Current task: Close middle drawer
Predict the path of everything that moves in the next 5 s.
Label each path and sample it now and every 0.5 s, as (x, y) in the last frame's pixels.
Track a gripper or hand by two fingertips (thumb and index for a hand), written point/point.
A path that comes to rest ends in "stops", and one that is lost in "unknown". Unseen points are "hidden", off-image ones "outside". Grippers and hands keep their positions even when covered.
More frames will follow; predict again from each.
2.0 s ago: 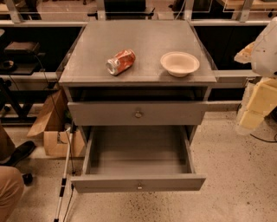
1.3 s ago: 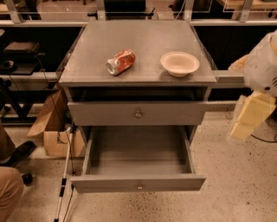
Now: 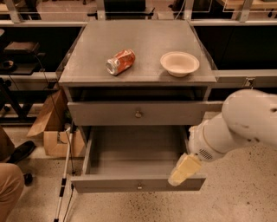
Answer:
robot gripper with yellow fingers: (172, 183)/(190, 130) (156, 195)/(176, 156) (155, 203)/(174, 175) (163, 207)/(177, 190) (174, 209)/(177, 205) (175, 209)/(176, 206) (173, 209)/(174, 206) (166, 204)/(167, 201) (158, 194)/(158, 191) (152, 188)/(153, 185) (151, 183)/(152, 180)

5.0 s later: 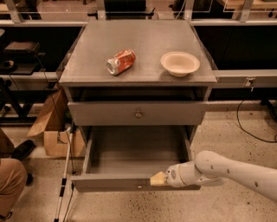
black VR controller: hidden (2, 161) (5, 164) (9, 164) hidden hidden hidden hidden hidden hidden hidden
robot gripper with yellow fingers: (151, 183)/(152, 180) (151, 181)/(151, 178) (148, 178)/(149, 175) (146, 169)/(147, 166) (145, 163)/(146, 160) (156, 164)/(156, 163) (169, 165)/(169, 168) (176, 168)/(176, 171) (178, 169)/(179, 172) (186, 168)/(187, 171) (194, 165)/(195, 168)
human hand: outside (2, 165)/(6, 176) (8, 160)/(14, 177) (13, 158)/(21, 176) outside outside outside outside outside outside outside

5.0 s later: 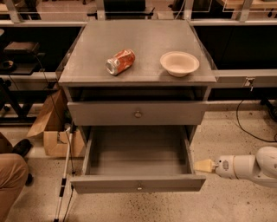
robot gripper with yellow fingers: (194, 165)/(195, 168) (196, 169)/(197, 172) (197, 176)/(198, 180) (199, 178)/(200, 181) (206, 181)/(207, 184) (208, 187)/(208, 191) (202, 190)/(203, 194) (195, 186)/(195, 189) (191, 183)/(191, 186) (188, 179)/(189, 182) (186, 176)/(186, 180)
human hand: outside outside outside outside outside outside outside outside outside (0, 79)/(10, 80) (8, 78)/(26, 78)

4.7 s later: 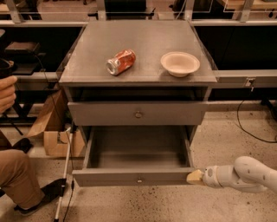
gray wooden drawer with knob: (138, 154) (138, 153) (138, 151) (138, 149) (138, 147) (138, 146) (138, 145) (138, 143) (138, 141) (139, 139) (138, 137)
black VR controller: (3, 76) (11, 76) (22, 72) (33, 67) (44, 62) (50, 55) (53, 44) (54, 33) (51, 23) (47, 10) (48, 2)
robot gripper with yellow fingers: (187, 178)/(188, 181) (185, 176)/(186, 179) (184, 173)/(184, 176) (182, 171)/(183, 173) (181, 168)/(182, 170) (180, 166)/(181, 168) (180, 164)/(181, 166) (180, 161)/(181, 164) (179, 159)/(180, 162) (178, 156)/(179, 158) (177, 153)/(178, 155)
human hand: (1, 77)/(16, 78) (11, 79)/(31, 78) (23, 76)/(44, 75) (35, 71)/(56, 71) (47, 65)/(67, 66) (54, 58)/(74, 60) (57, 47)/(77, 49) (58, 36)/(78, 38) (55, 26)/(76, 28) (50, 12)/(70, 13) (49, 4)/(69, 4)

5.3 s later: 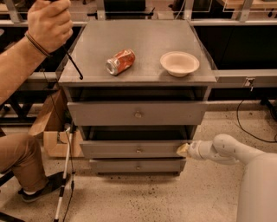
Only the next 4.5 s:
black VR controller: (48, 1) hidden (54, 0) (48, 4) (38, 7) (30, 14) (19, 27) (17, 35) (16, 38) (16, 39)
robot gripper with yellow fingers: (177, 151)/(178, 153) (176, 148)/(177, 150) (176, 145)/(177, 148) (174, 144)/(175, 146) (174, 143)/(175, 145) (174, 143)/(175, 145) (174, 143)/(175, 145) (174, 142)/(180, 147) (173, 136)/(189, 150) (173, 130)/(195, 150)
human hand: (49, 2)/(69, 2) (50, 0)/(70, 0) (55, 0)/(74, 0) (50, 7)/(71, 6) (39, 12)/(64, 9) (33, 19)/(60, 17) (23, 33)/(51, 33) (19, 41)/(49, 42) (18, 43)/(48, 45) (18, 44)/(48, 46)

